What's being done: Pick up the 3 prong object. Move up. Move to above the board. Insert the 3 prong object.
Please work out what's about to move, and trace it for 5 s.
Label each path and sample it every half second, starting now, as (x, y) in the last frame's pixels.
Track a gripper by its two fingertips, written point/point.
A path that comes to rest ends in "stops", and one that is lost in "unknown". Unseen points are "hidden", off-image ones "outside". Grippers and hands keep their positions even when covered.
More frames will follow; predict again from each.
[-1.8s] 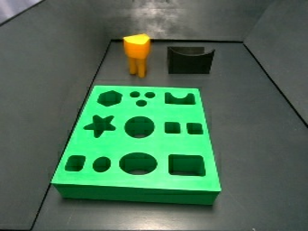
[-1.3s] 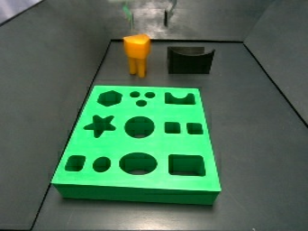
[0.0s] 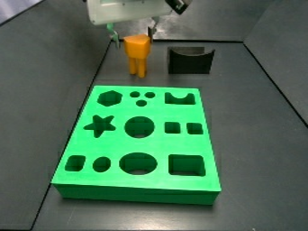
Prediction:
orange three-prong peg: (137, 54) (137, 54) (136, 55) (135, 53) (137, 39) (140, 23) hidden hidden hidden hidden hidden
gripper: (150, 43)/(122, 49) (142, 50)/(130, 53) (142, 50)/(130, 52) (142, 50)/(130, 53) (142, 36)/(129, 39) (149, 14)/(135, 16) outside outside outside outside outside

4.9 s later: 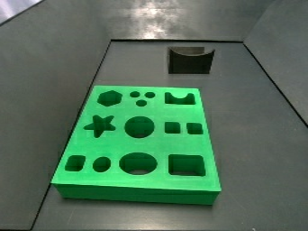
orange three-prong peg: hidden hidden (146, 14) (148, 23) (149, 25) (148, 26) (146, 29) (151, 37) (156, 45) (155, 53) (153, 61)
gripper: outside outside outside (164, 14)/(142, 13) (162, 19)/(140, 18) (161, 21)/(139, 20) (159, 22)/(138, 21) (163, 33)/(143, 32) (169, 41)/(148, 40) (166, 47)/(146, 46) (165, 57)/(146, 56)

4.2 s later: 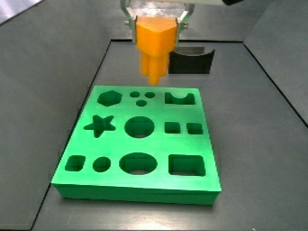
orange three-prong peg: (156, 48) (154, 56) (152, 64) (149, 71) (142, 71) (141, 71) (140, 71) (142, 75) (145, 79) (144, 86) (141, 90)
gripper: (167, 44)/(147, 43) (166, 51)/(146, 50) (164, 60)/(145, 59) (161, 67)/(142, 66) (154, 67)/(135, 66) (152, 68)/(134, 66) (152, 68)/(133, 66) (153, 68)/(134, 67) (157, 74)/(138, 72) (156, 83)/(138, 82) (153, 87)/(136, 86)

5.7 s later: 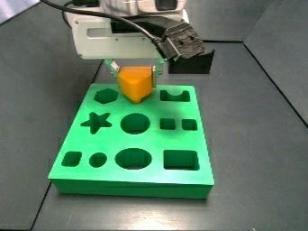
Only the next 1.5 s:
orange three-prong peg: (136, 90) (142, 89) stops

